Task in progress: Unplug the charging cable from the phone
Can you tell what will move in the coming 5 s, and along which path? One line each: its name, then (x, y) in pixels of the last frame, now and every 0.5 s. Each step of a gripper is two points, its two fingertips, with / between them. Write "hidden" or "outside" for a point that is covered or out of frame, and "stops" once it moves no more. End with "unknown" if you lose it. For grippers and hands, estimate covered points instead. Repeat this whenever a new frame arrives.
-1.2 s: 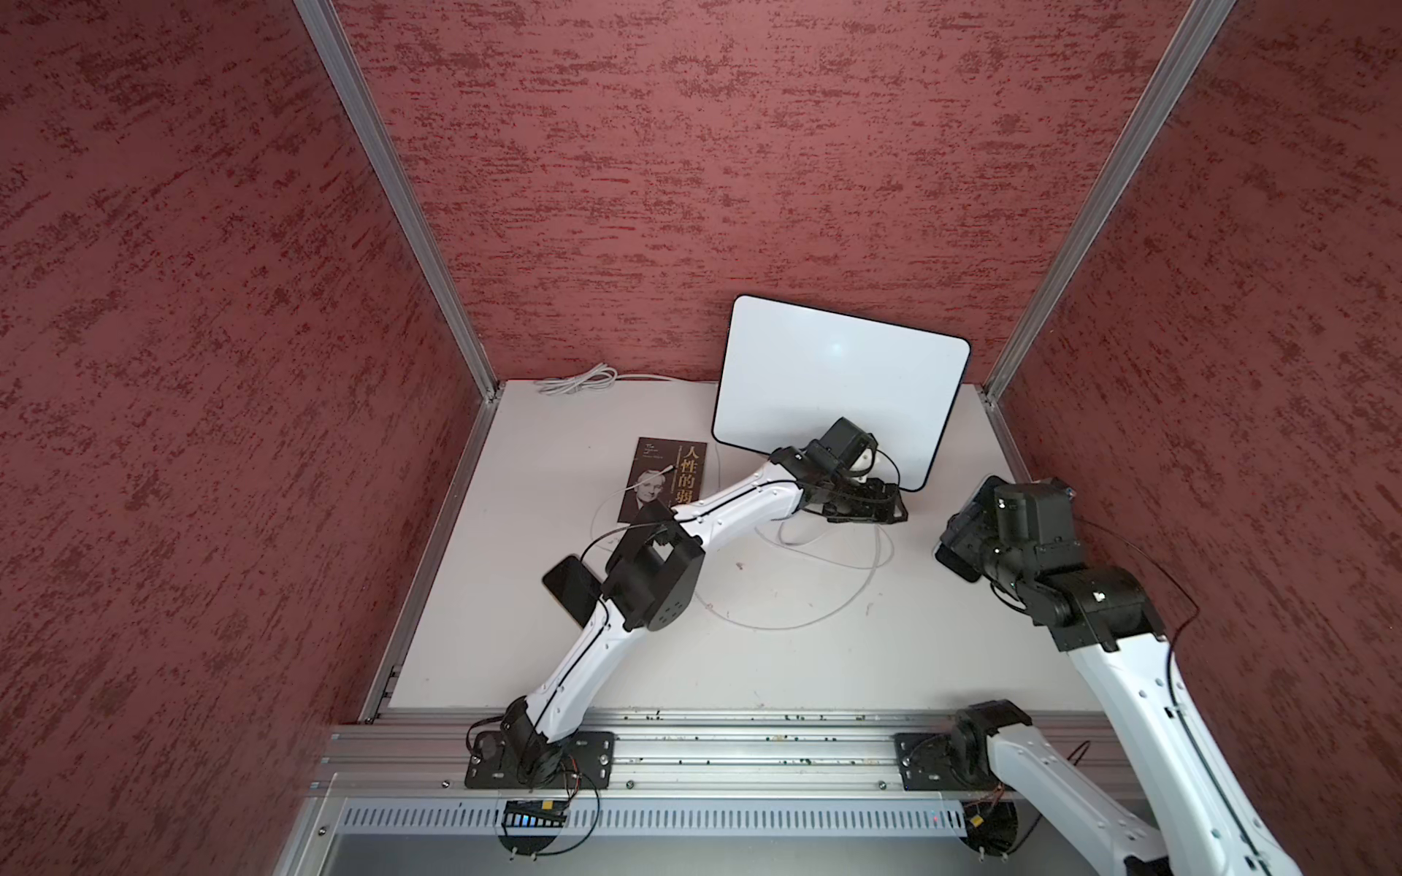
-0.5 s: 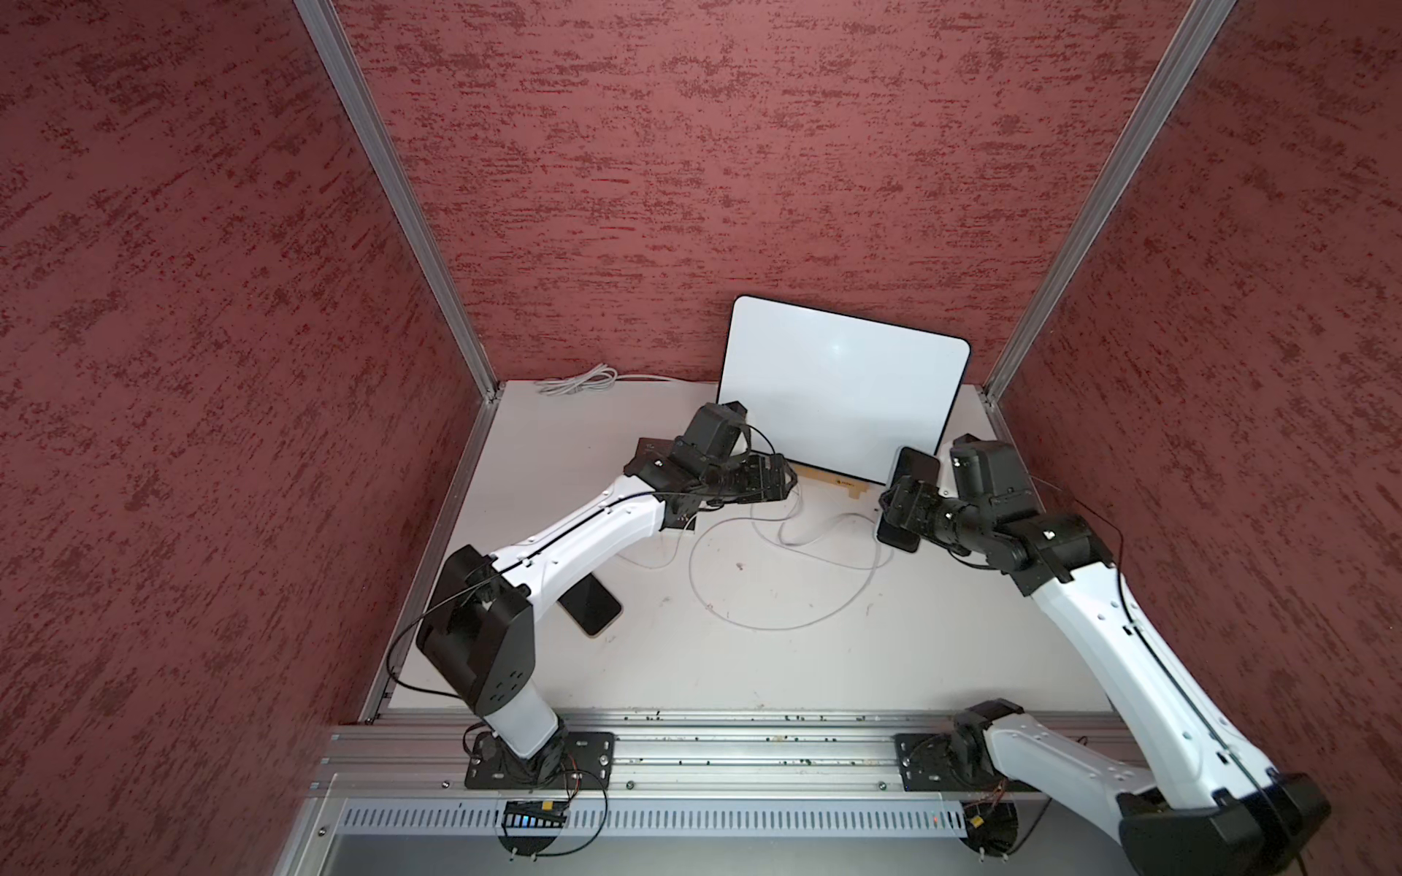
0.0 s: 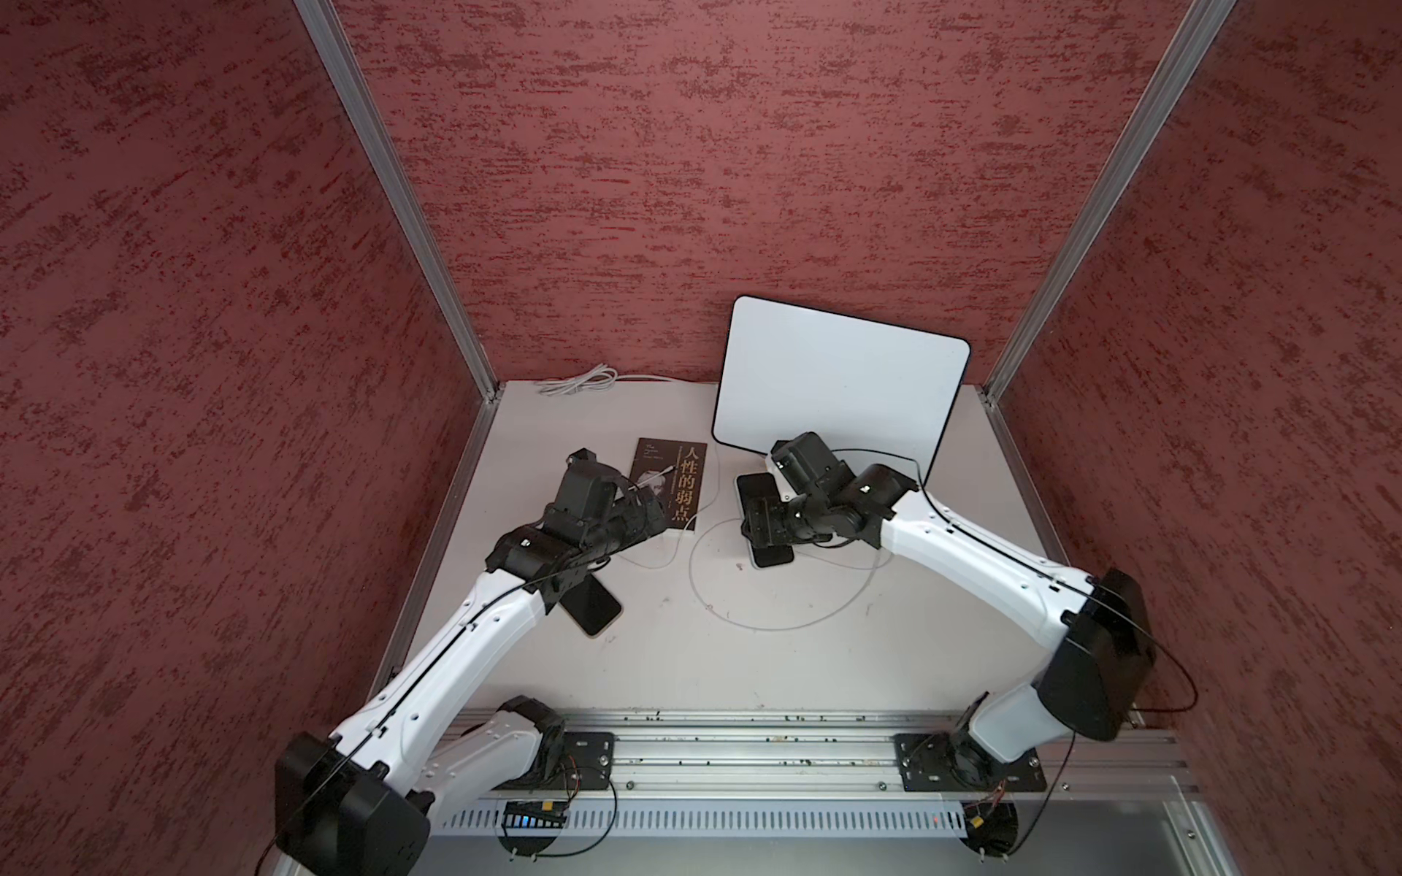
black smartphone: (765, 519) (659, 569) (655, 613) (659, 613) (655, 602) stops
robot's left gripper: (614, 526)/(662, 504) (544, 545)/(586, 506) (545, 557)/(584, 516) (548, 559)/(586, 518) (551, 560)/(588, 520) (554, 558)/(592, 517) (585, 548)/(628, 515) (587, 508)/(638, 493) (542, 498)/(594, 486) (547, 500)/(599, 495) (544, 488)/(596, 482)
robot's right gripper: (744, 530)/(785, 527) (644, 585)/(682, 568) (644, 629)/(680, 607) (647, 628)/(683, 605) (644, 614)/(680, 592) (641, 600)/(689, 575) (710, 527)/(763, 513) (847, 493)/(904, 500) (904, 491)/(962, 507) (924, 505)/(980, 522) (902, 495)/(956, 502)

